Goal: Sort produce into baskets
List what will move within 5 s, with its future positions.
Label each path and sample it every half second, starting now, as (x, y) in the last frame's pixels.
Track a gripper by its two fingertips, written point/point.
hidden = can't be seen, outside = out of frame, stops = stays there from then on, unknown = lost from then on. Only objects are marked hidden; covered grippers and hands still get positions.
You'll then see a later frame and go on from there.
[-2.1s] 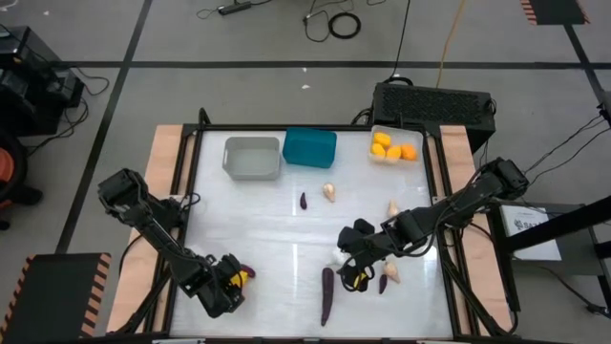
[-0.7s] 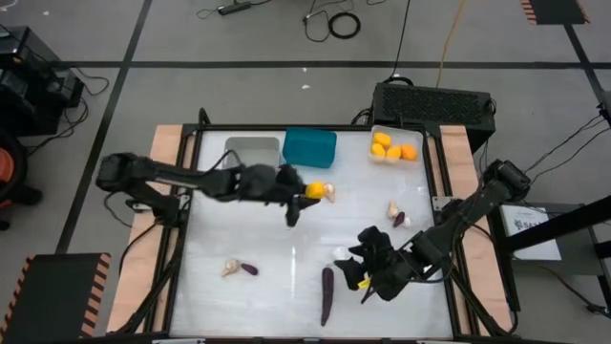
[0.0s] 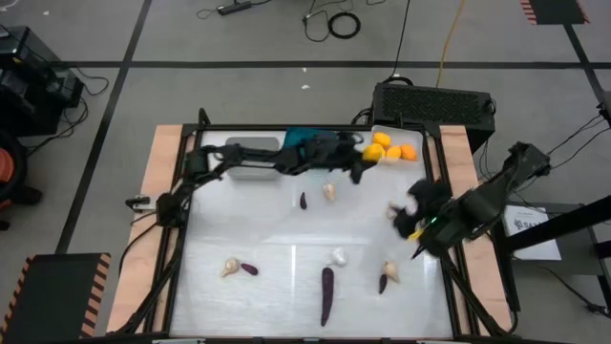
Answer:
yellow lemon: (373, 153) (386, 131) (383, 136) (383, 140) (387, 142) stops
robot's left gripper: (373, 156)/(377, 162) (388, 136)/(393, 138) (381, 143)/(388, 145) (379, 143)/(390, 146) (387, 139)/(394, 143) (343, 146)/(350, 158) (281, 145)/(285, 163) (236, 152)/(240, 171) (242, 173)/(247, 190) (254, 186)/(259, 201) (254, 190)/(260, 205)
robot's right gripper: (391, 206)/(407, 192) (427, 168)/(436, 156) (432, 161)/(440, 148) (432, 165)/(439, 152) (429, 168)/(436, 155) (400, 191)/(407, 177) (357, 231)/(361, 211) (338, 262)/(339, 241) (338, 268)/(336, 247) (340, 266)/(337, 247) (338, 253)/(337, 239)

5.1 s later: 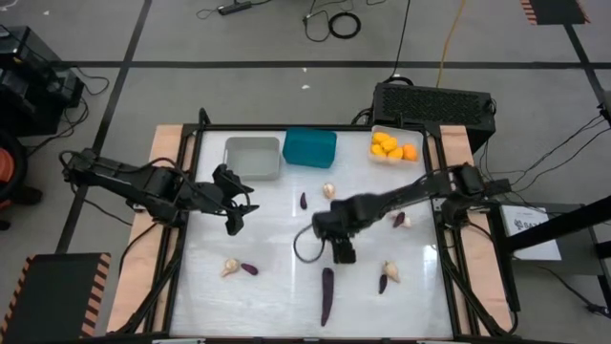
robot's left gripper: (254, 190)/(259, 206) (254, 186)/(261, 200) (261, 188)/(271, 199) (271, 191)/(281, 202) (264, 209)/(271, 222) (233, 243)/(235, 258) (233, 254)/(232, 269) (234, 255)/(233, 270) (232, 259)/(232, 269) (261, 207)/(262, 218) (252, 149)/(256, 156)
robot's right gripper: (336, 246)/(335, 232) (317, 165)/(322, 152) (317, 145)/(322, 133) (316, 147)/(322, 131) (328, 154)/(336, 138) (334, 193)/(339, 175) (332, 199)/(337, 180) (332, 199)/(336, 180) (332, 199)/(337, 181) (340, 216)/(347, 198) (344, 231)/(353, 212)

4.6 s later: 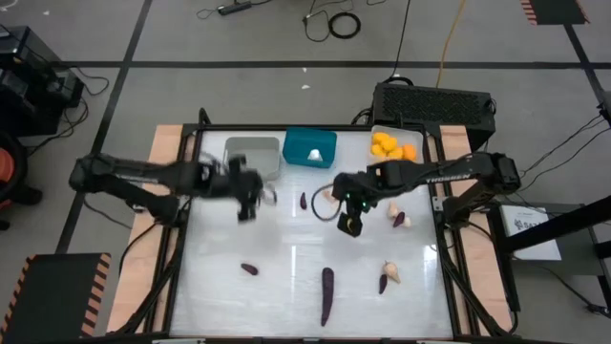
beige garlic bulb: (329, 192) (329, 192) (329, 192) (329, 192) (329, 192) (329, 192) (328, 192) (326, 191) (324, 186) (321, 180) hidden
robot's left gripper: (262, 183)/(264, 193) (252, 147)/(257, 154) (249, 144)/(257, 153) (275, 152)/(279, 162) (318, 182)/(317, 196) (335, 182)/(333, 195) (329, 187)/(327, 200) (322, 189)/(320, 201) (321, 191)/(320, 200) (306, 160)/(308, 170) (256, 146)/(261, 155)
robot's right gripper: (340, 222)/(347, 204) (345, 231)/(354, 213) (347, 228)/(356, 209) (348, 225)/(356, 205) (348, 225)/(356, 206) (355, 223)/(363, 204) (363, 217)/(371, 197) (362, 217)/(370, 198) (359, 220)/(367, 200) (370, 215)/(378, 195) (387, 207)/(403, 197)

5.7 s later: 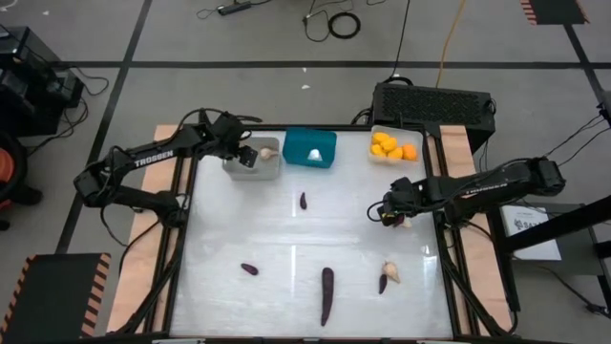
beige garlic bulb: hidden hidden hidden (344, 189) (301, 175) (262, 157) (260, 154) (266, 158) stops
robot's left gripper: (241, 150)/(252, 155) (247, 139)/(260, 145) (251, 131)/(263, 138) (243, 154)/(254, 162) (256, 220)/(260, 232) (236, 232)/(243, 244) (239, 229)/(247, 241) (245, 223)/(252, 234) (257, 205)/(264, 218) (267, 197)/(271, 211) (273, 202)/(278, 213)
robot's right gripper: (389, 213)/(406, 206) (386, 219)/(402, 213) (386, 213)/(396, 209) (358, 202)/(362, 200) (305, 179)/(309, 177) (257, 157)/(262, 153) (257, 156)/(264, 149) (282, 168)/(291, 155) (337, 212)/(343, 194) (372, 238)/(387, 228) (379, 261)/(395, 253)

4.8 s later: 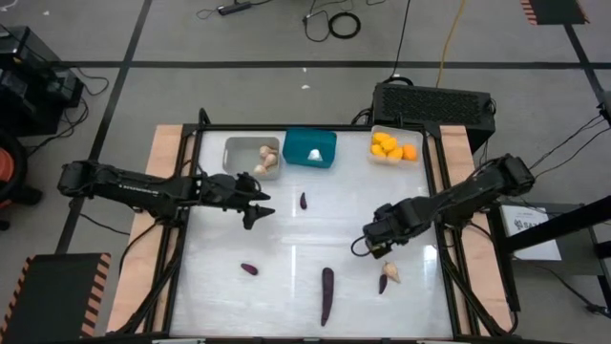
beige garlic bulb: (261, 169) (261, 169) (261, 169) (261, 169) (261, 169) (261, 169) (258, 169) (246, 170) stops
beige garlic bulb: (391, 271) (391, 271) hidden hidden hidden hidden hidden (269, 166) stops
robot's left gripper: (271, 198)/(275, 212) (275, 203)/(281, 213) (283, 194)/(289, 201) (283, 194)/(289, 201) (281, 199)/(287, 208) (259, 218)/(265, 231) (253, 233)/(257, 247) (252, 231)/(257, 246) (257, 225)/(263, 239) (271, 220)/(276, 232) (278, 203)/(286, 210)
robot's right gripper: (386, 246)/(402, 237) (383, 265)/(399, 256) (382, 273)/(396, 264) (386, 269)/(394, 264) (347, 234)/(354, 231) (293, 167)/(298, 165) (252, 149)/(259, 146) (259, 151)/(269, 144) (295, 166)/(303, 155) (336, 186)/(340, 172) (388, 215)/(394, 201)

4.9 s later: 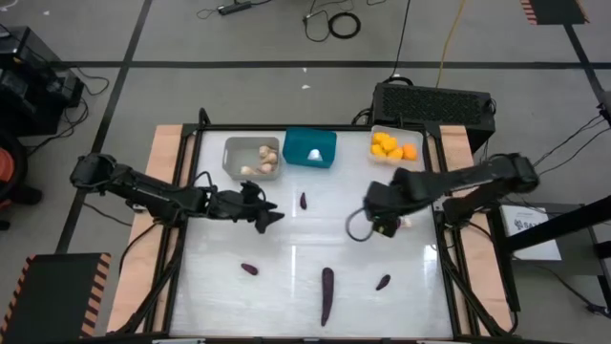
small white garlic: (407, 223) hidden hidden hidden hidden (298, 169) hidden hidden (243, 158) (246, 159) (248, 160)
robot's left gripper: (278, 207)/(285, 216) (279, 196)/(287, 197) (281, 191)/(288, 189) (281, 190)/(288, 193) (276, 217)/(280, 229) (266, 224)/(267, 239) (257, 230)/(259, 244) (256, 231)/(263, 241) (257, 232)/(266, 240) (262, 225)/(271, 233) (261, 226)/(271, 235)
robot's right gripper: (383, 209)/(388, 196) (405, 223)/(412, 207) (406, 232)/(411, 215) (409, 229)/(412, 221) (396, 228)/(398, 227) (311, 179)/(313, 179) (256, 153)/(257, 151) (260, 153)/(265, 149) (291, 150)/(300, 141) (313, 146)/(324, 139) (310, 156)/(322, 150)

